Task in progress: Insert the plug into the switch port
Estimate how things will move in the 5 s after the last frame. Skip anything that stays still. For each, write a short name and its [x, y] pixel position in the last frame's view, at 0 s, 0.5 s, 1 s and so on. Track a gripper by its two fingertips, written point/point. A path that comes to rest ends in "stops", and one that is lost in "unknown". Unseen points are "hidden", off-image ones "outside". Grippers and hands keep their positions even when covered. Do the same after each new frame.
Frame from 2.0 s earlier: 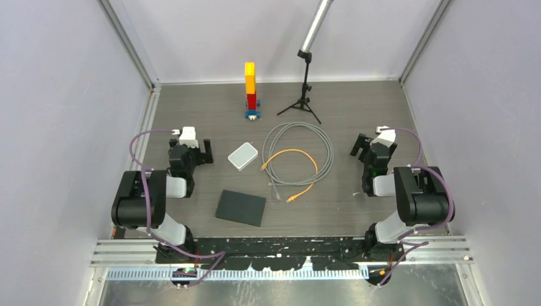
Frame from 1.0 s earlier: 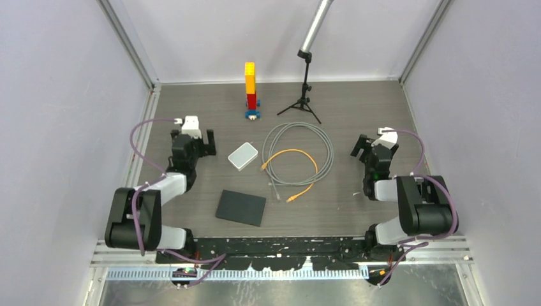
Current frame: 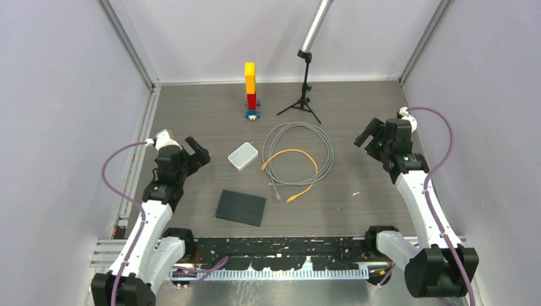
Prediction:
grey coiled network cable: [298, 156] [298, 156] [298, 156] [306, 154] [315, 152] [321, 151] [310, 157] [302, 160] [298, 159] [295, 159] [293, 159]
short orange network cable: [292, 173] [292, 173] [292, 173] [300, 171] [308, 168] [315, 166] [311, 169] [309, 171] [308, 171] [304, 170] [301, 170]
robot's left gripper: [186, 164]/[206, 151] [195, 165]/[216, 155] [195, 165]/[216, 156] [197, 165]/[218, 157] [197, 165]/[218, 157] [200, 164]/[221, 156] [210, 160]/[229, 155] [234, 165]/[247, 165] [251, 181]/[263, 180] [258, 180]/[268, 178] [263, 179]/[271, 176]
robot's right gripper: [357, 140]/[376, 152] [293, 168]/[311, 168] [274, 194]/[288, 192] [270, 193]/[278, 192] [287, 186]/[287, 186] [300, 179]/[300, 179] [282, 182]/[282, 182] [290, 196]/[290, 196] [278, 192]/[278, 192] [272, 188]/[272, 188] [272, 193]/[272, 193]

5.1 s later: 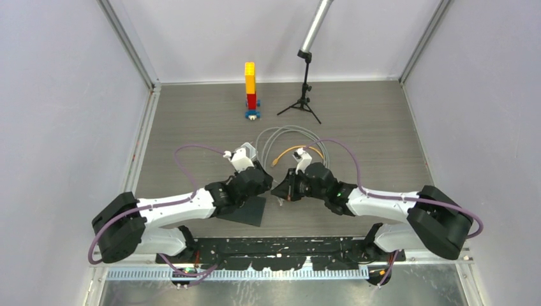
grey coiled network cable: [292, 160] [295, 156] [293, 161] [295, 166] [297, 171] [298, 171] [296, 170] [295, 169] [295, 170] [296, 173] [297, 176]
short orange network cable: [300, 170] [300, 170] [300, 170] [301, 172] [302, 174] [302, 174] [301, 174] [301, 174] [300, 177] [296, 183] [292, 189]
robot's left gripper: [264, 179]/[271, 177] [270, 178]/[271, 178] [265, 178]/[265, 178] [266, 182]/[267, 182] [269, 184]/[270, 185] [270, 184]/[271, 184] [270, 183]/[271, 183] [262, 173]/[263, 174] [265, 175]/[266, 176] [261, 183]/[262, 184] [262, 184]/[263, 185]
robot's right gripper: [273, 193]/[273, 193] [273, 193]/[273, 193] [279, 190]/[283, 189] [295, 189]/[300, 188] [298, 187]/[304, 187] [298, 182]/[304, 181] [298, 179]/[305, 177] [289, 182]/[296, 175] [289, 180]/[292, 165] [292, 178]/[293, 163] [290, 187]/[291, 173]

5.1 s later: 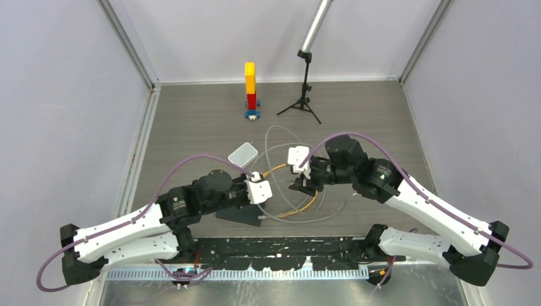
grey coiled network cable: [297, 177] [296, 177] [298, 178] [298, 179] [302, 181] [309, 182] [315, 183] stops
robot's left gripper: [262, 185]/[263, 186] [262, 185]/[262, 186] [260, 180]/[263, 190] [251, 180]/[257, 193] [256, 183]/[261, 196] [253, 179]/[260, 192] [234, 166]/[253, 176] [218, 168]/[237, 168] [219, 160]/[240, 156] [219, 157]/[244, 153] [224, 156]/[247, 148]
robot's right gripper: [289, 187]/[291, 174] [289, 181]/[289, 181] [295, 177]/[295, 177] [306, 175]/[306, 175] [319, 163]/[319, 163] [327, 159]/[327, 159] [318, 159]/[318, 159] [308, 168]/[311, 167] [309, 154]/[324, 150] [316, 148]/[332, 146] [315, 154]/[331, 153]

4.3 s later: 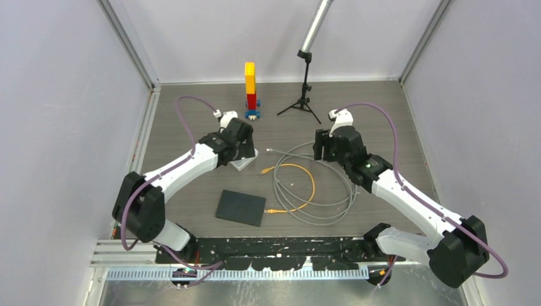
small white switch box: [243, 156] [243, 156] [243, 156] [243, 156] [243, 156] [243, 156] [242, 157] [240, 160] [235, 162] stops
robot's left gripper: [223, 155]/[248, 151] [223, 153]/[247, 145] [214, 168]/[237, 160] [211, 183]/[229, 176] [220, 181]/[237, 175] [230, 172]/[246, 167] [229, 171]/[244, 166] [220, 175]/[235, 171] [210, 179]/[226, 174] [194, 178]/[210, 168] [200, 176]/[214, 166]
robot's right gripper: [314, 147]/[331, 145] [315, 152]/[332, 151] [305, 148]/[317, 148] [260, 138]/[268, 137] [245, 134]/[252, 133] [240, 137]/[246, 136] [246, 144]/[249, 143] [253, 155]/[256, 154] [253, 163]/[255, 162] [247, 171]/[250, 170] [250, 149]/[253, 148]

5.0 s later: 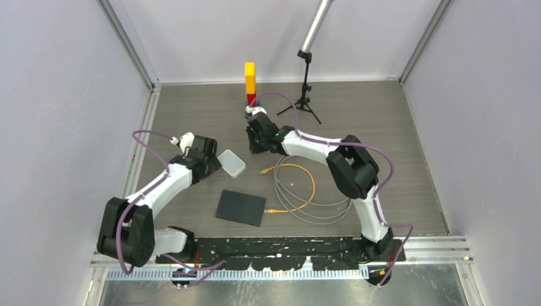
robot's left gripper: [200, 176]/[214, 166] [199, 183]/[213, 175] [204, 171]/[218, 164] [206, 168]/[220, 162] [202, 168]/[217, 161] [202, 166]/[219, 158] [212, 167]/[228, 160] [210, 157]/[227, 151] stops
robot's right gripper: [251, 149]/[254, 149] [249, 156]/[251, 155] [242, 166]/[244, 166] [243, 173]/[246, 172] [247, 161]/[250, 160] [251, 163]/[254, 162] [258, 162]/[261, 161] [289, 142]/[294, 142] [289, 152]/[296, 149] [278, 144]/[283, 139] [278, 150]/[281, 145]

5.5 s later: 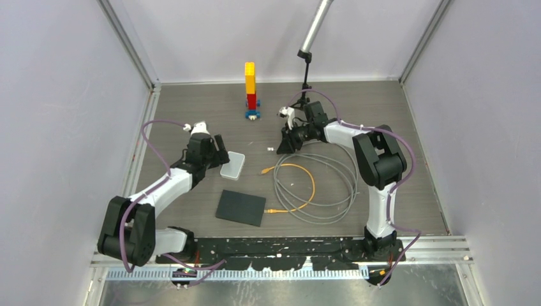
robot's left gripper: [209, 159]/[226, 154] [210, 159]/[227, 154] [210, 159]/[227, 154] [211, 158]/[227, 153] [212, 157]/[228, 153] [212, 157]/[229, 153] [213, 158]/[229, 153] [213, 158]/[229, 153] [213, 158]/[229, 153] [213, 158]/[230, 153] [221, 144]/[236, 139]
robot's right gripper: [277, 153]/[279, 150] [276, 156]/[278, 152] [275, 156]/[276, 155] [277, 160]/[277, 160] [276, 159]/[276, 159] [277, 159]/[277, 159] [277, 162]/[277, 162] [283, 161]/[283, 161] [298, 173]/[298, 173] [305, 183]/[305, 183] [293, 180]/[293, 180]

